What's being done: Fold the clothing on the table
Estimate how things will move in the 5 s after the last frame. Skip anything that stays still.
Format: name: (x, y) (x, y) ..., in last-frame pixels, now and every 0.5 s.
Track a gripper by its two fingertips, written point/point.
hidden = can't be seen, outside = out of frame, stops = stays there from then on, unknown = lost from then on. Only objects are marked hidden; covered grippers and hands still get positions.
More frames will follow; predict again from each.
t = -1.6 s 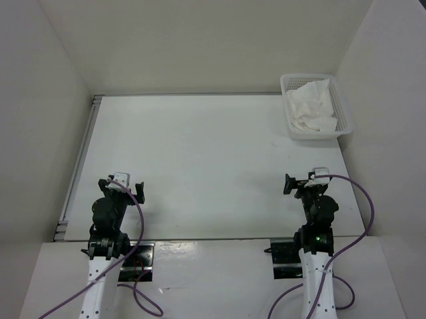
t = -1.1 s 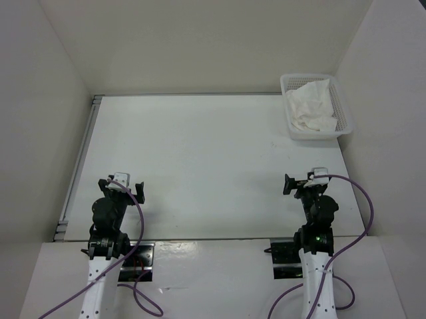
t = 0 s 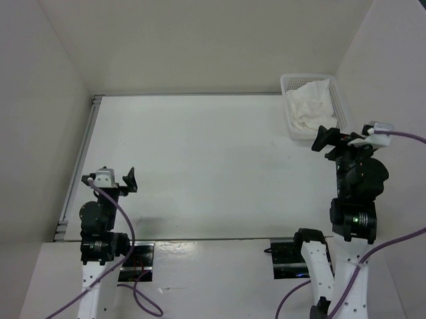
white pleated skirt: (311, 106) (311, 106) (311, 106) (311, 106) (311, 106) (312, 93) (260, 121) (196, 168) (192, 176) stops
robot's left gripper: (106, 165)/(131, 165) (82, 111)/(110, 105) (88, 135)/(114, 134) (96, 148)/(119, 146) (96, 151)/(120, 149) (97, 153)/(121, 151) (94, 152)/(118, 150) (94, 161)/(119, 160) (88, 158)/(114, 157) (112, 155)/(130, 160) (176, 162)/(186, 177)
robot's right gripper: (322, 124)/(351, 130) (314, 119)/(338, 121) (311, 114)/(333, 116) (297, 123)/(317, 122) (301, 123)/(310, 123) (313, 91)/(313, 91) (252, 63)/(264, 48) (247, 127)/(264, 118) (213, 164)/(225, 149) (221, 170)/(233, 157) (283, 140)/(303, 136)

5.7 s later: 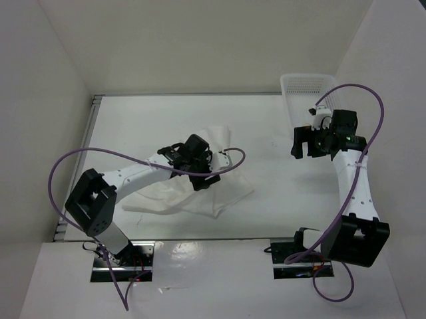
white pleated skirt: (192, 176) (192, 176) (192, 174) (189, 168) (185, 164) (184, 163) (182, 160) (179, 154) (175, 158) (192, 173) (195, 162)
robot's left gripper: (204, 172)/(208, 188) (206, 181)/(209, 195) (206, 190)/(206, 190) (187, 155)/(187, 155) (178, 163)/(178, 163) (174, 167)/(174, 167) (174, 167)/(174, 167) (160, 149)/(160, 149) (143, 136)/(143, 136) (141, 143)/(141, 143) (147, 127)/(147, 127)
robot's right gripper: (292, 152)/(313, 149) (291, 153)/(312, 150) (287, 154)/(305, 151) (258, 173)/(271, 166) (238, 181)/(247, 175) (231, 185)/(239, 180) (228, 191)/(228, 191) (229, 170)/(229, 170) (238, 138)/(238, 138) (251, 134)/(251, 134) (247, 122)/(247, 122)

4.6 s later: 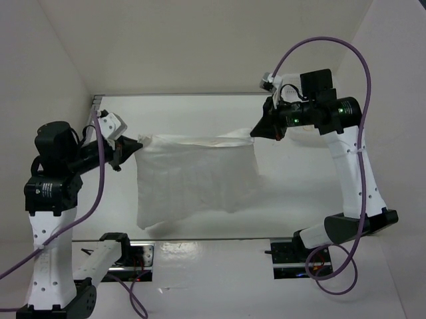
white pleated skirt: (196, 176) (194, 159) (196, 135) (203, 122) (203, 152) (202, 179) (203, 179) (203, 172) stops
robot's left gripper: (141, 142)/(141, 142) (148, 122)/(148, 122) (154, 95)/(154, 95) (155, 80)/(155, 80) (149, 119)/(149, 119) (151, 149)/(151, 149) (159, 135)/(159, 135) (144, 112)/(161, 117) (144, 136)/(160, 140) (147, 142)/(161, 146) (143, 146)/(159, 151)
robot's right gripper: (252, 133)/(252, 133) (246, 117)/(246, 117) (241, 95)/(241, 95) (249, 82)/(249, 82) (255, 120)/(255, 120) (257, 145)/(257, 145) (245, 139)/(245, 139) (244, 113)/(255, 110) (248, 143)/(260, 137) (260, 164)/(270, 157) (250, 175)/(258, 168)

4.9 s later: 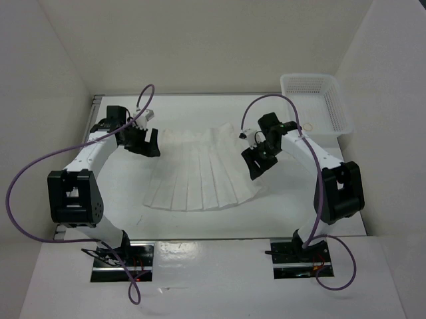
white pleated skirt: (203, 172) (203, 172) (203, 172) (203, 172) (203, 173) (203, 176) (203, 180) (202, 187) (202, 192) (204, 194) (206, 195)
robot's left gripper: (144, 149)/(160, 154) (147, 141)/(162, 145) (118, 135)/(139, 138) (110, 150)/(132, 151) (110, 152)/(132, 154) (110, 153)/(132, 154) (110, 154)/(132, 155) (109, 153)/(132, 155) (113, 152)/(134, 155) (139, 157)/(152, 157) (158, 146)/(168, 148)
robot's right gripper: (252, 178)/(260, 172) (229, 140)/(238, 134) (196, 144)/(209, 135) (197, 143)/(214, 136) (194, 145)/(212, 139) (199, 151)/(217, 145) (201, 154)/(219, 148) (197, 162)/(214, 155) (198, 169)/(215, 159) (236, 130)/(255, 123) (251, 142)/(268, 136)

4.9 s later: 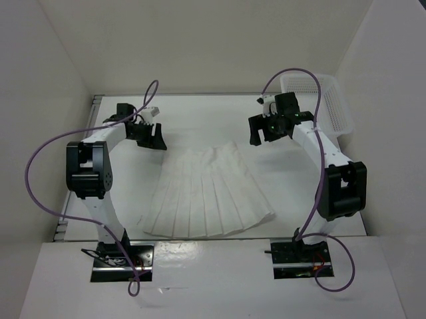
white pleated skirt: (206, 195) (206, 195) (210, 198) (212, 199) (212, 200) (213, 200) (213, 188) (212, 176) (214, 165) (210, 168) (214, 181)
robot's left gripper: (156, 146)/(166, 148) (162, 150)/(171, 151) (173, 155)/(174, 155) (172, 156)/(173, 156) (173, 157)/(174, 157) (176, 156)/(177, 157) (176, 156)/(177, 156) (177, 138)/(178, 138) (178, 122)/(179, 122) (170, 125)/(172, 126) (165, 160)/(168, 164)
robot's right gripper: (251, 142)/(268, 136) (251, 142)/(268, 136) (249, 143)/(265, 137) (242, 152)/(254, 149) (237, 148)/(248, 145) (235, 147)/(242, 144) (238, 149)/(239, 149) (240, 137)/(240, 137) (248, 117)/(248, 117) (250, 118)/(250, 118) (254, 147)/(254, 147)

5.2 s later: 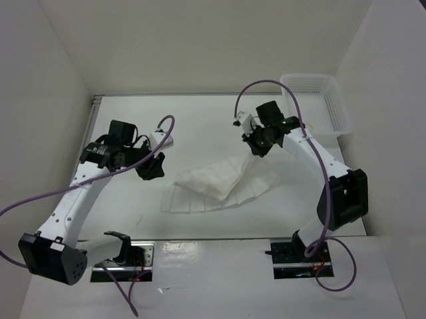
white pleated skirt: (219, 187) (219, 188) (218, 188) (218, 188) (218, 188) (218, 188) (218, 188) (218, 188) (218, 188) (218, 188) (210, 182)
robot's left gripper: (161, 169)/(164, 174) (149, 164)/(156, 171) (165, 174)/(172, 181) (177, 177)/(183, 186) (176, 182)/(180, 190) (176, 181)/(180, 189) (176, 180)/(180, 188) (177, 179)/(182, 187) (169, 163)/(179, 174) (112, 150)/(135, 153) (99, 155)/(123, 155)
robot's right gripper: (253, 153)/(253, 153) (251, 193)/(255, 184) (237, 176)/(246, 164) (256, 160)/(269, 152) (263, 167)/(277, 161) (270, 178)/(284, 172) (274, 185)/(287, 178) (280, 168)/(296, 163) (246, 165)/(258, 156) (228, 186)/(239, 176) (216, 186)/(228, 177)

